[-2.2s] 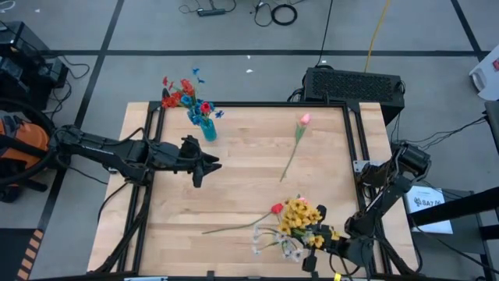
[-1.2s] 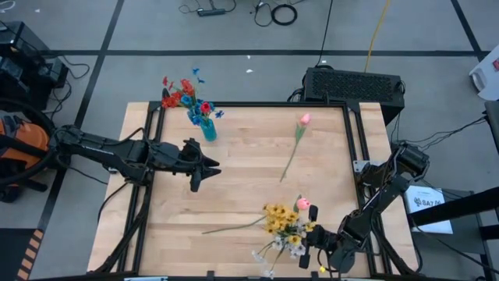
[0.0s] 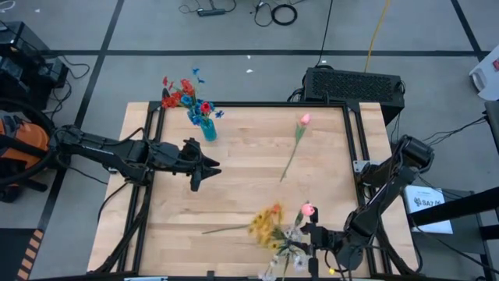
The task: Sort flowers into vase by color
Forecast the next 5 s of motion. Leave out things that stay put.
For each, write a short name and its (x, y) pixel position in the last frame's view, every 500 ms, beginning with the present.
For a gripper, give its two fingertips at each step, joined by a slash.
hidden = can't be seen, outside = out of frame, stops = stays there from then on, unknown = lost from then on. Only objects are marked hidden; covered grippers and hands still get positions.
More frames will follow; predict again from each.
robot's left gripper: (220, 164)/(221, 171) (220, 164)/(222, 171) (220, 164)/(222, 170) (232, 195)/(232, 203) (260, 202)/(259, 211) (274, 216)/(274, 225) (281, 199)/(281, 208) (262, 170)/(264, 178) (235, 163)/(238, 171) (212, 159)/(214, 166) (198, 146)/(200, 153)
robot's right gripper: (285, 240)/(286, 234) (289, 241)/(289, 235) (309, 231)/(309, 228) (324, 208)/(324, 208) (321, 204)/(321, 204) (321, 204)/(321, 204) (321, 199)/(321, 199) (315, 180)/(315, 179) (309, 167)/(312, 165) (294, 149)/(303, 148) (292, 135)/(299, 136)

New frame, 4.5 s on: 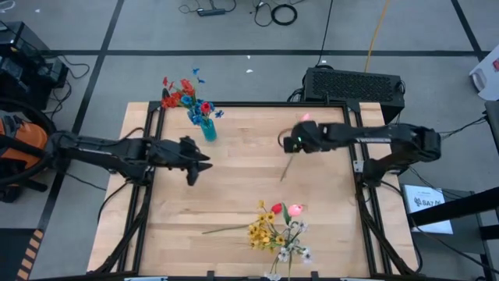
pink tulip: (296, 142) (296, 142) (299, 137) (304, 129) (308, 141) (312, 163) (320, 187) (324, 218) (319, 239) (304, 243) (296, 244)
robot's left gripper: (211, 158)/(213, 165) (198, 145)/(200, 152) (197, 142)/(199, 149) (197, 142)/(198, 149) (194, 136)/(197, 143) (198, 138)/(200, 145) (202, 145)/(203, 153) (207, 148)/(209, 155) (211, 148)/(213, 155) (211, 153)/(213, 160) (211, 157)/(212, 165)
robot's right gripper: (293, 148)/(302, 147) (292, 136)/(300, 136) (297, 142)/(303, 142) (299, 133)/(300, 133) (326, 136)/(326, 136) (319, 153)/(319, 153) (318, 188)/(318, 188) (320, 219)/(320, 219) (314, 240)/(314, 240) (299, 242)/(299, 242) (294, 238)/(294, 238)

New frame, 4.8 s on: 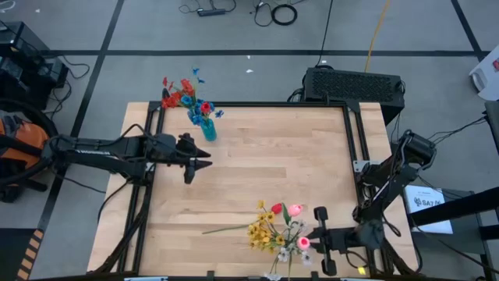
pink tulip: (296, 246) (297, 241) (299, 236) (300, 231) stops
red tulip: (249, 222) (249, 222) (249, 222) (249, 222) (249, 222) (249, 222) (249, 222) (249, 222) (249, 222) (249, 219) (227, 200)
robot's left gripper: (211, 155)/(213, 163) (211, 157)/(212, 164) (211, 156)/(212, 164) (211, 156)/(212, 164) (215, 162)/(216, 170) (233, 179)/(234, 187) (252, 200)/(254, 208) (255, 213)/(258, 220) (253, 219)/(256, 226) (250, 218)/(252, 224) (237, 209)/(238, 209)
robot's right gripper: (296, 242)/(296, 242) (293, 237)/(293, 235) (293, 236)/(293, 231) (301, 235)/(300, 223) (319, 224)/(317, 215) (332, 203)/(333, 201) stops

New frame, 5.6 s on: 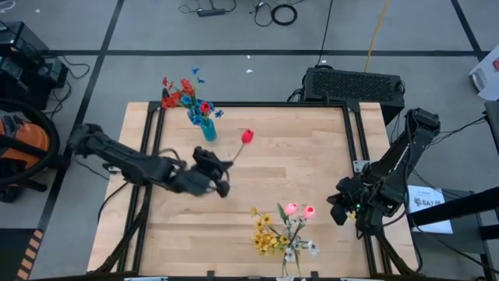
red tulip: (232, 159) (219, 129) (193, 112) (177, 99) (169, 83) (170, 76) (173, 79) (176, 84) (179, 89) (172, 89) (171, 88)
robot's left gripper: (233, 163)/(233, 163) (222, 138)/(222, 138) (197, 115)/(197, 115) (189, 107)/(189, 107) (178, 86)/(178, 86) (179, 80)/(179, 80) (186, 88)/(186, 88) (180, 87)/(180, 87) (185, 94)/(185, 94) (185, 96)/(185, 96) (173, 91)/(173, 91)
robot's right gripper: (328, 199)/(329, 198) (324, 194)/(325, 193) (321, 180)/(321, 179) (320, 168)/(320, 168) (313, 166)/(313, 166) (302, 170)/(302, 170) stops

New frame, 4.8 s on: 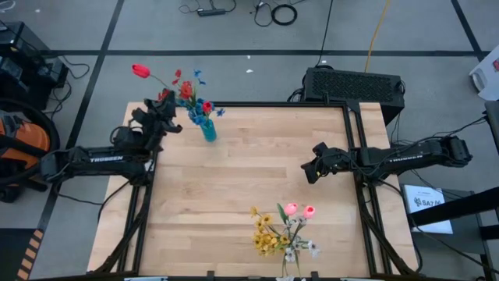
red tulip: (164, 87) (181, 90) (179, 90) (179, 91) (178, 93) (182, 94) (182, 94) (183, 95) (187, 96) (192, 98) (193, 98)
robot's left gripper: (173, 92)/(173, 92) (190, 96)/(190, 96) (182, 92)/(183, 92) (189, 96)/(189, 96) (181, 96)/(181, 96) (188, 98)/(188, 98) (190, 98)/(190, 98) (186, 97)/(186, 97) (198, 101)/(198, 101) stops

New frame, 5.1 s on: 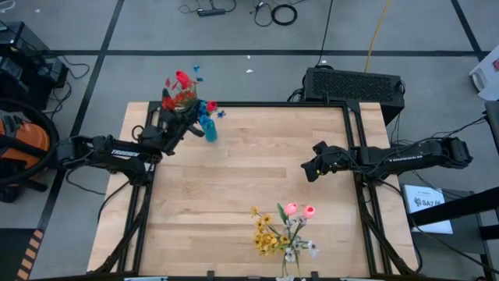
red tulip: (193, 98) (200, 101) (203, 105) (204, 108) (206, 110) stops
robot's left gripper: (199, 101)/(199, 101) (204, 106)/(204, 106) (206, 110)/(206, 110) (207, 114)/(207, 114) (208, 114)/(212, 118) (203, 115)/(208, 120) (201, 125)/(205, 131) (205, 138)/(207, 145) (209, 157)/(208, 165) (200, 170)/(198, 178) (195, 169)/(193, 177)

